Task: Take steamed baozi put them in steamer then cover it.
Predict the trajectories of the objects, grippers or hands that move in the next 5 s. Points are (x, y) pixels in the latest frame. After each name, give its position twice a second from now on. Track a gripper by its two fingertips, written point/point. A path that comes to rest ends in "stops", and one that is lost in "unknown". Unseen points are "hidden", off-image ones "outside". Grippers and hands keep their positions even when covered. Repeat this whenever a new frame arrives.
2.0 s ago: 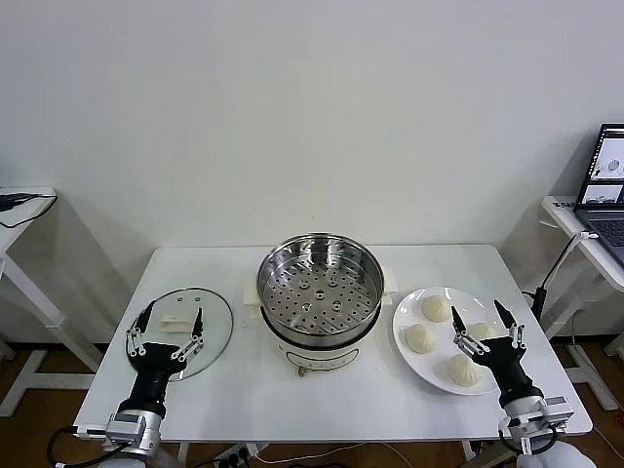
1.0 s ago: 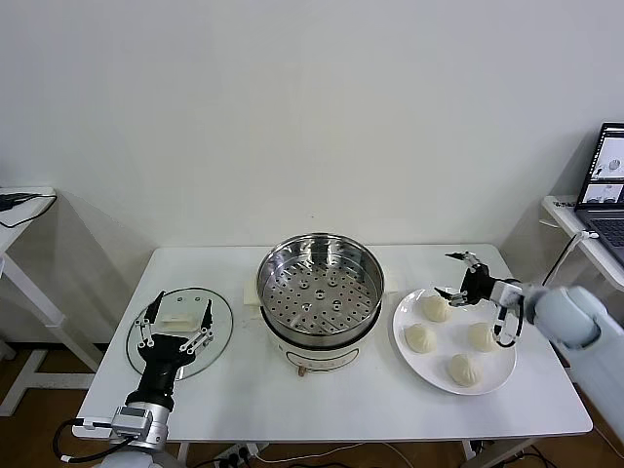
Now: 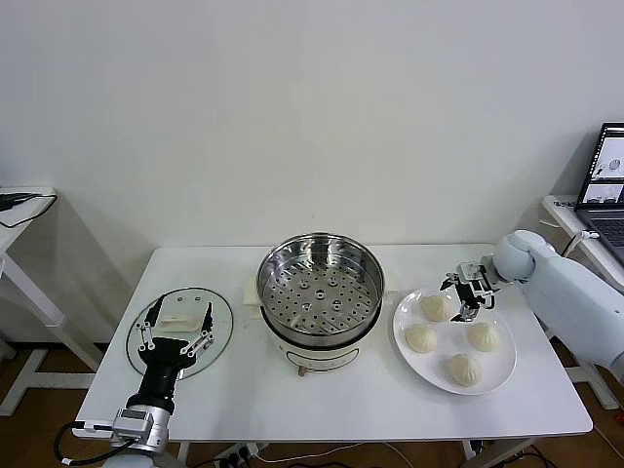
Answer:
white baozi: (436, 308) (436, 308) (436, 307) (441, 293) (424, 263) (379, 247) (347, 254) (325, 262) (319, 265) stops
robot's right gripper: (443, 290)/(452, 321) (437, 293)/(447, 324) (438, 298)/(445, 320) (444, 283)/(455, 306) (406, 240)/(431, 259) (349, 242)/(379, 249) (323, 252)/(351, 255) (313, 262)/(340, 265) (306, 261)/(339, 265) (322, 237)/(357, 249) (399, 249)/(423, 282)

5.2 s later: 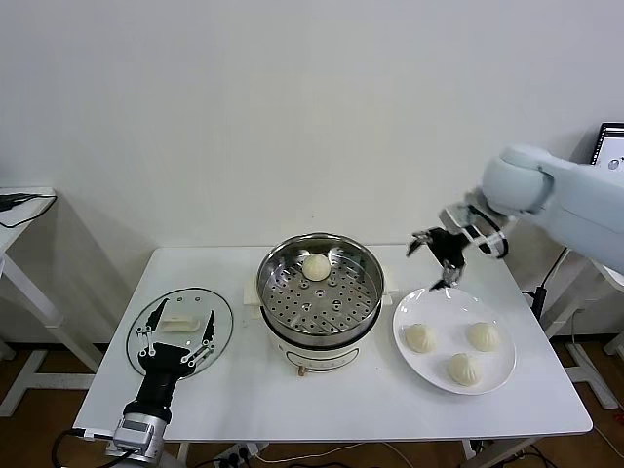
white baozi: (420, 338) (420, 338) (420, 338) (420, 338) (420, 338) (431, 328) (398, 310) (354, 291) (313, 277) (292, 283) (288, 291)
robot's right gripper: (422, 268)/(441, 304) (434, 301)/(445, 336) (426, 317)/(434, 351) (424, 324)/(430, 357) (423, 326)/(428, 353) (435, 315)/(441, 344) (420, 268)/(427, 300) (359, 257)/(363, 289) (314, 266)/(317, 296) (294, 272)/(296, 301) (298, 265)/(301, 299)

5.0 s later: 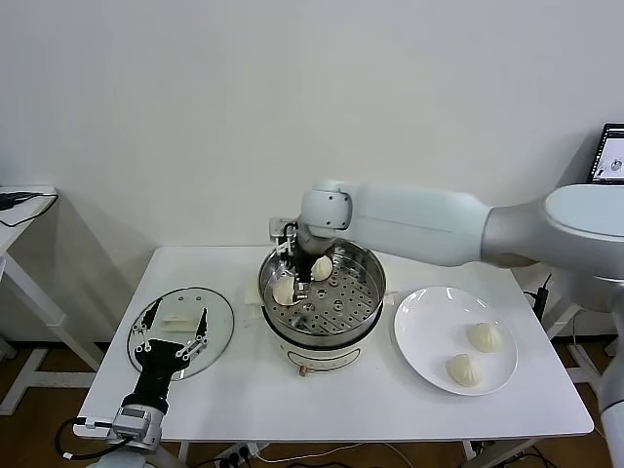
white baozi: (464, 370) (464, 370) (464, 370) (464, 370) (464, 370) (464, 370) (465, 364) (462, 340) (440, 267) (381, 239) (346, 271)
robot's right gripper: (298, 265)/(301, 299) (385, 250)/(395, 286) (464, 300)/(482, 337) (467, 339)/(485, 375) (462, 347)/(480, 383) (460, 352)/(477, 388) (461, 355)/(475, 384) (462, 330)/(474, 358) (429, 241)/(448, 269) (366, 233)/(396, 249) (330, 271)/(362, 277)

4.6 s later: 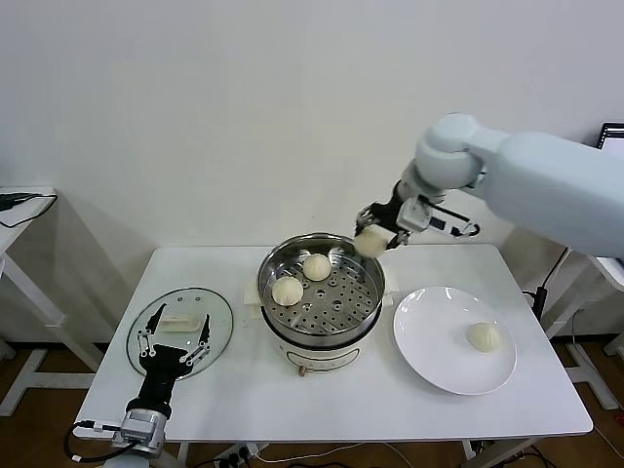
white baozi: (371, 242) (339, 279) (327, 305) (321, 314) (318, 320) stops
robot's right gripper: (356, 238)/(387, 252) (325, 278)/(357, 283) (311, 306)/(344, 308) (302, 319)/(335, 320) (302, 318)/(341, 319) (343, 269)/(381, 285) (446, 275)/(472, 309) (483, 298)/(500, 332) (487, 315)/(500, 348) (486, 321)/(499, 354) (485, 323)/(495, 351)

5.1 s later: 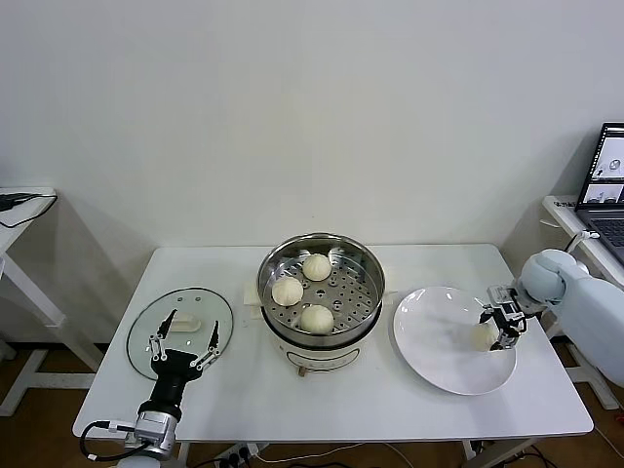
white baozi: (484, 336) (466, 305) (445, 280) (406, 280) (367, 281) (350, 285) (348, 292) stops
robot's left gripper: (173, 310)/(217, 321) (174, 309)/(218, 320) (173, 302)/(218, 314) (168, 299)/(213, 310) (162, 299)/(207, 309) (160, 301)/(205, 311) (159, 302)/(204, 313) (158, 300)/(204, 311) (155, 293)/(201, 303) (152, 290)/(199, 300) (145, 295)/(186, 310)
robot's right gripper: (485, 323)/(496, 351) (488, 302)/(497, 331) (437, 263)/(447, 295) (384, 261)/(394, 293) (357, 267)/(365, 295) (352, 272)/(359, 299) (349, 268)/(357, 300) (368, 239)/(371, 273) (386, 190)/(369, 224) (442, 202)/(404, 218) (483, 276)/(440, 277)

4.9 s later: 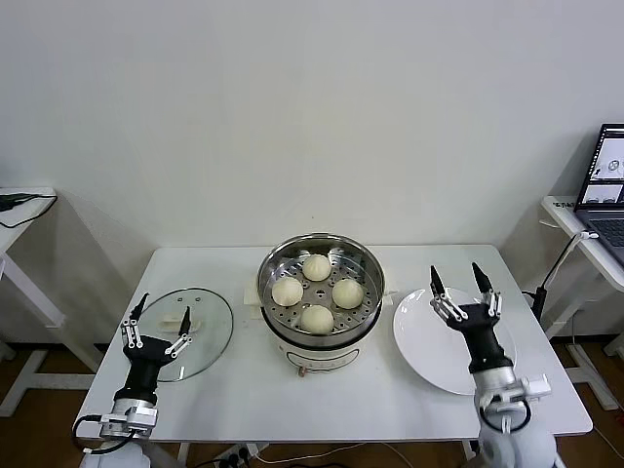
glass lid with cream handle: (180, 333) (180, 333) (180, 333) (180, 333) (180, 333) (176, 329) (163, 315) (174, 297) (231, 284) (286, 274) (300, 275)
robot's left gripper: (145, 293)/(190, 305) (159, 313)/(180, 333) (165, 310)/(177, 330) (168, 297)/(178, 318) (171, 296)/(178, 311) (179, 306)/(181, 310) (156, 283)/(158, 285) (158, 260)/(160, 263) (226, 247)/(228, 251) (288, 235)/(289, 239) (322, 232)/(322, 236)
robot's right gripper: (477, 266)/(435, 269) (492, 300)/(450, 297) (498, 310)/(456, 303) (499, 313)/(457, 307) (497, 316)/(455, 310) (495, 316)/(453, 310) (492, 312)/(450, 306) (493, 308)/(452, 302) (499, 311)/(457, 304) (497, 315)/(455, 307) (496, 319)/(454, 311)

